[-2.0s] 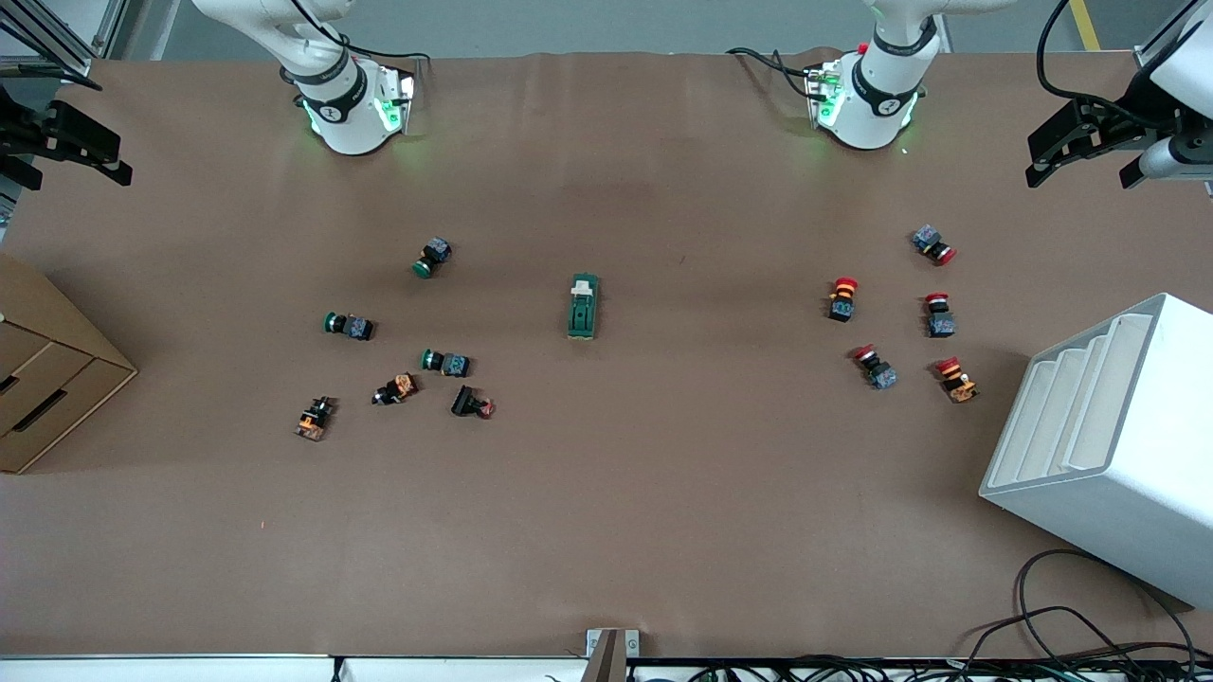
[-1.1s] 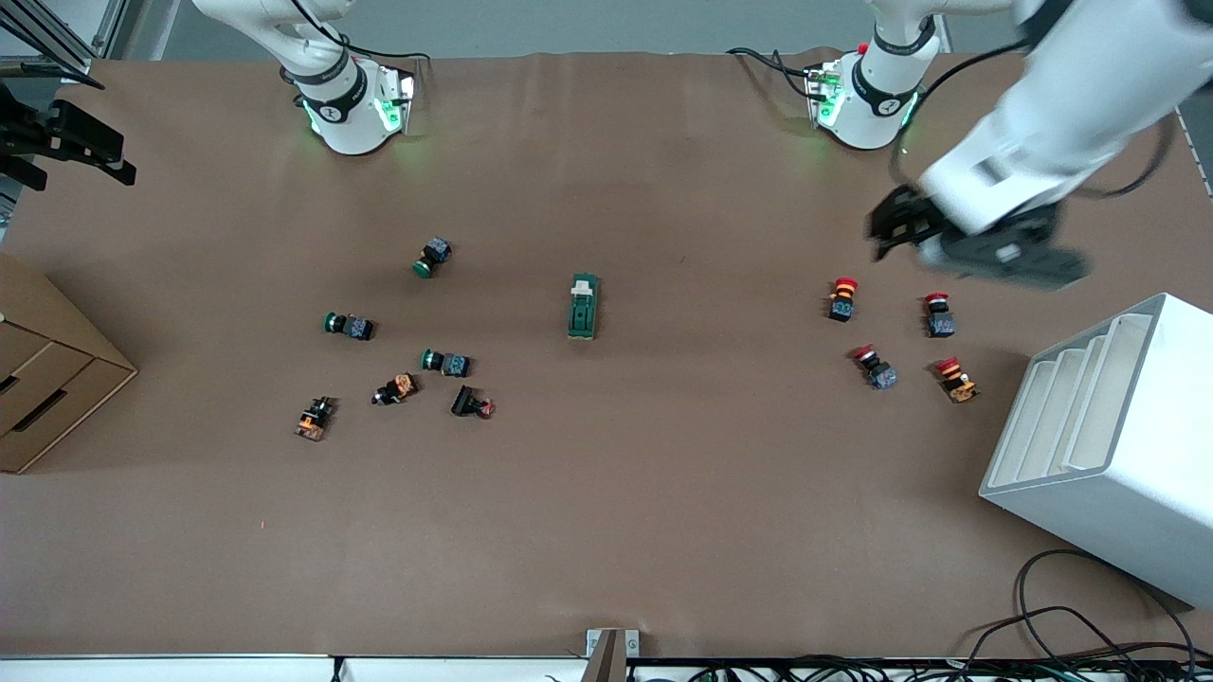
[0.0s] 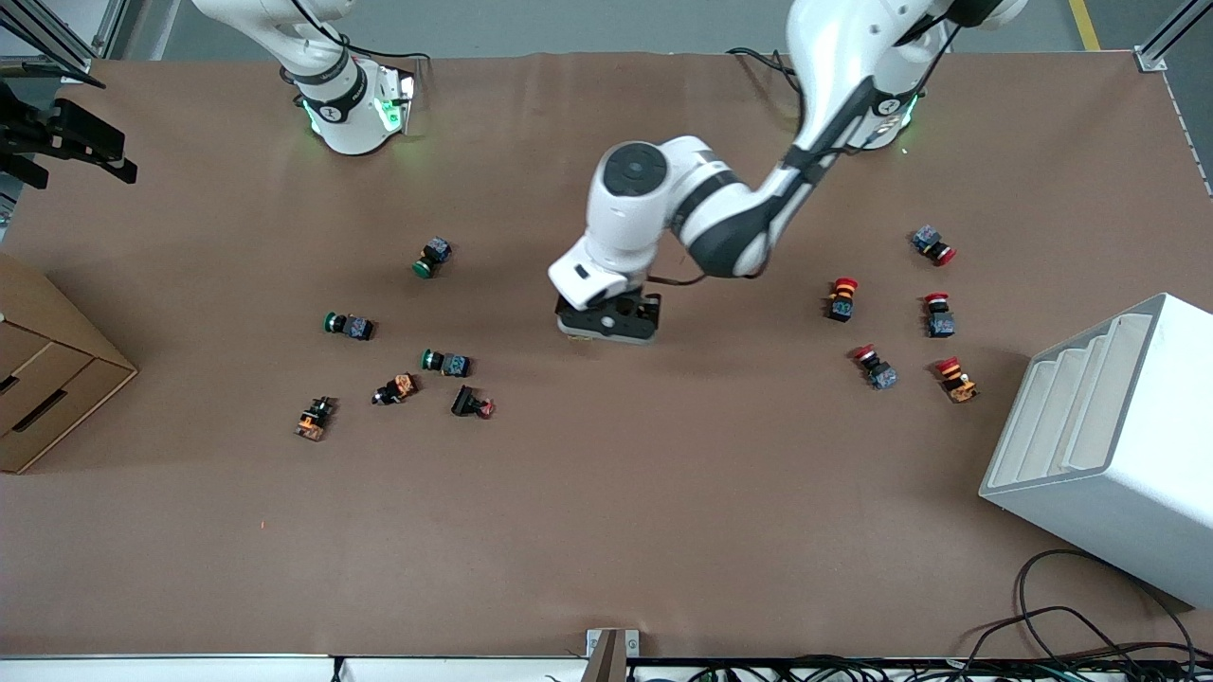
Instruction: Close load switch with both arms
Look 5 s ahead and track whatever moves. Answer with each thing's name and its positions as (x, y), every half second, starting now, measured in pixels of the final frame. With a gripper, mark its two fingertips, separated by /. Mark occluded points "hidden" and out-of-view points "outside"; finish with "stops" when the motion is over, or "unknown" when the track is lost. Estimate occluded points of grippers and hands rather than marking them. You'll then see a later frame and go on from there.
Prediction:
robot's left gripper: (576, 326)/(631, 334) (546, 316)/(597, 321) (564, 307)/(612, 310) (563, 290)/(609, 293) (562, 281)/(606, 283) (563, 277)/(607, 281) (559, 276)/(603, 282) (566, 284)/(611, 288) stops
robot's right gripper: (48, 180)/(131, 175) (47, 178)/(130, 173) (52, 178)/(134, 173) (49, 182)/(132, 177) (51, 193)/(133, 189) (67, 222)/(146, 219) (84, 278)/(156, 277) (161, 296)/(225, 309) (319, 303)/(368, 340) (469, 289)/(492, 338) (545, 270)/(554, 318)

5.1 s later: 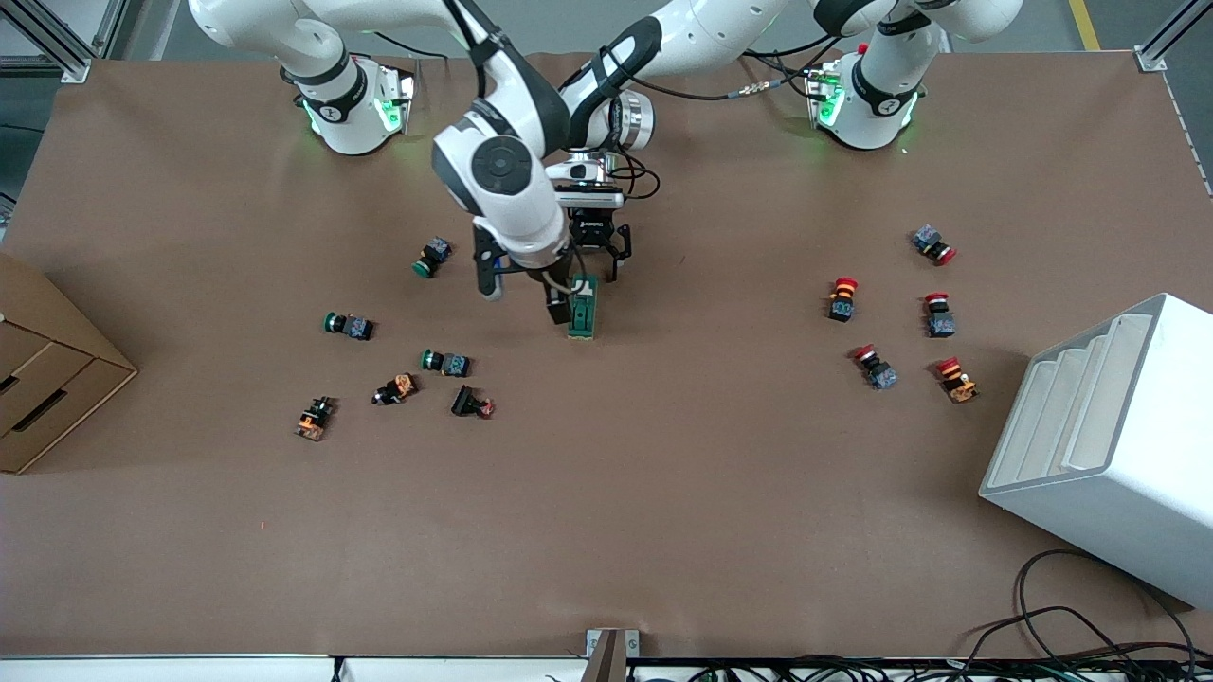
white load switch lever: (582, 288) (582, 288) (582, 288) (582, 289) (582, 291) (582, 294) (582, 300) (580, 320) (580, 325) stops
robot's right gripper: (558, 268)/(565, 316) (582, 266)/(587, 311) (575, 274)/(581, 317) (577, 277)/(582, 319) (580, 281)/(585, 322) (579, 286)/(585, 327) (580, 293)/(585, 335) (578, 315)/(580, 358) (580, 322)/(582, 365) (578, 330)/(580, 373) (578, 336)/(580, 379)

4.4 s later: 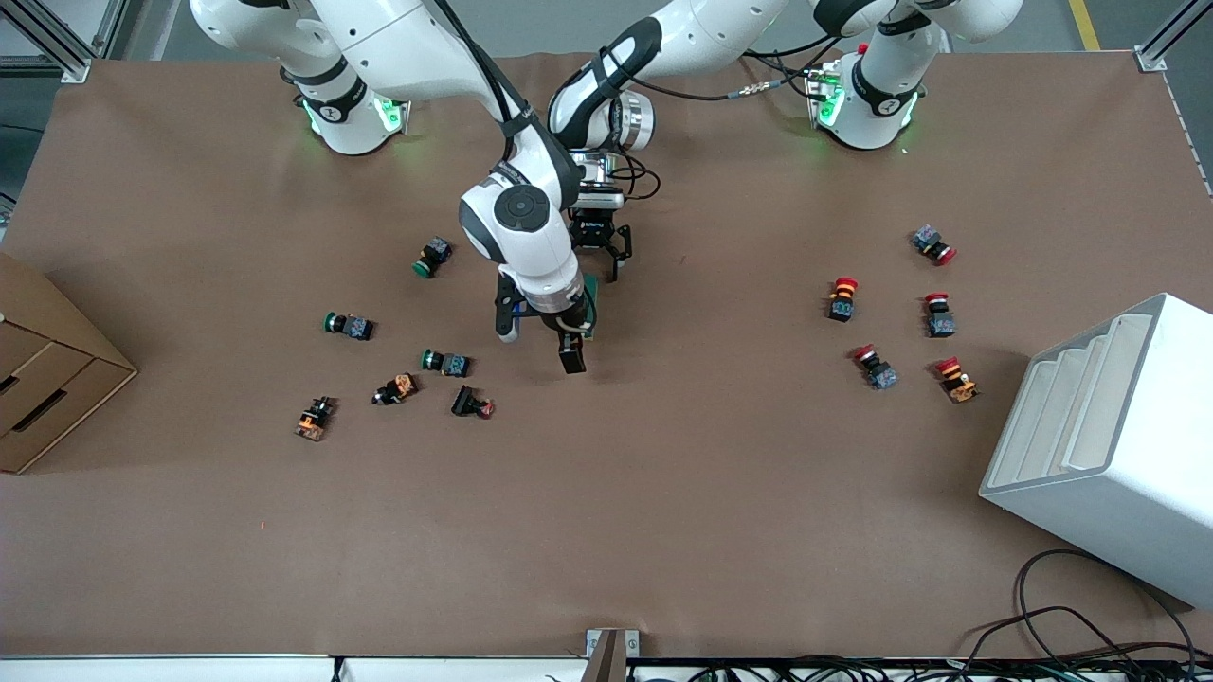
robot's left gripper: (569, 279)/(614, 281) (569, 279)/(614, 281) (569, 279)/(614, 281) (569, 279)/(613, 281) (561, 278)/(607, 281) (560, 269)/(608, 265) (567, 300)/(621, 286) (659, 357)/(719, 336) (784, 368)/(855, 349) (922, 323)/(1004, 311) (1046, 213)/(1134, 215)
robot's right gripper: (578, 327)/(580, 371) (579, 334)/(581, 377) (556, 351)/(559, 398) (423, 351)/(456, 395) (247, 338)/(307, 355) (125, 327)/(193, 332) (88, 299)/(161, 305) (97, 284)/(171, 288) (80, 253)/(158, 256) (77, 232)/(154, 232) (66, 186)/(146, 184)

